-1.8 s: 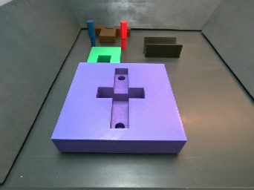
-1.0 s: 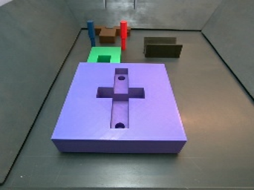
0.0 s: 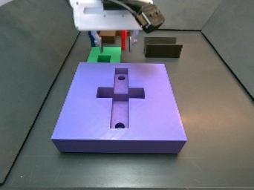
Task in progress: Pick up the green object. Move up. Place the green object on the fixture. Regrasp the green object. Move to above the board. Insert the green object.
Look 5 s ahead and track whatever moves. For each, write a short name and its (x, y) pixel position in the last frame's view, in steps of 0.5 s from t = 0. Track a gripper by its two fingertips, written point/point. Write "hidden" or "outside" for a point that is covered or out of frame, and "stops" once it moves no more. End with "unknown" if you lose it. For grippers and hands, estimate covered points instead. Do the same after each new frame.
green U-shaped block: (104, 57) (104, 57) (104, 57) (104, 57) (106, 56) (108, 55) (107, 55) (107, 53) (107, 44) (122, 33) (136, 28)
gripper: (129, 51)/(102, 52) (129, 62)/(102, 62) (131, 64)/(104, 64) (132, 67)/(106, 67) (124, 67)/(113, 67) (125, 67)/(114, 66) (124, 67)/(112, 66) (123, 65)/(111, 65) (123, 52)/(111, 52) (141, 42)/(127, 41) (157, 32)/(142, 31)

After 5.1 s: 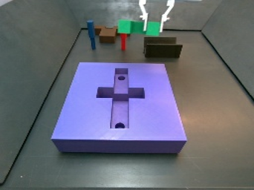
green U-shaped block: (139, 27) (153, 20) (161, 16) (160, 18) (162, 22) (164, 36) (165, 40) (166, 41) stops
gripper: (160, 31)/(145, 30) (176, 18)/(160, 18) (184, 10)/(168, 11) (180, 14)/(166, 13) (182, 16)/(169, 16) (183, 34)/(171, 34) (186, 37)/(174, 38) (195, 35)/(168, 36) (197, 27)/(170, 28) (195, 27)/(168, 26) (196, 24)/(170, 24)

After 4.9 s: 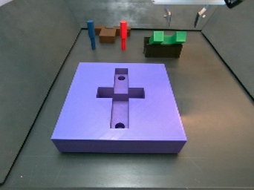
green U-shaped block: (166, 42) (166, 42) (166, 42) (166, 42) (166, 42) (166, 42) (166, 42) (166, 42) (166, 40) (166, 38) (167, 34)
gripper: (195, 25)/(169, 25) (198, 22)/(171, 23) (199, 19)/(171, 20) (195, 21)/(168, 23) (197, 23)/(171, 27) (194, 30)/(169, 34) (192, 38)/(167, 40) (191, 39)/(166, 41) (182, 38)/(171, 39) (184, 37)/(172, 38) (183, 34)/(171, 35)

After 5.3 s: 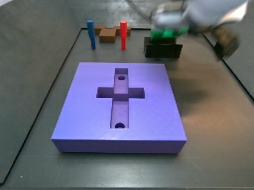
green U-shaped block: (169, 29) hidden hidden hidden hidden hidden hidden (128, 37) (128, 52) (124, 65) (120, 73)
gripper: (186, 28)/(174, 29) outside outside outside outside outside outside (162, 27)/(138, 27) (159, 43)/(138, 45) (154, 60)/(134, 61) (148, 67)/(128, 67)

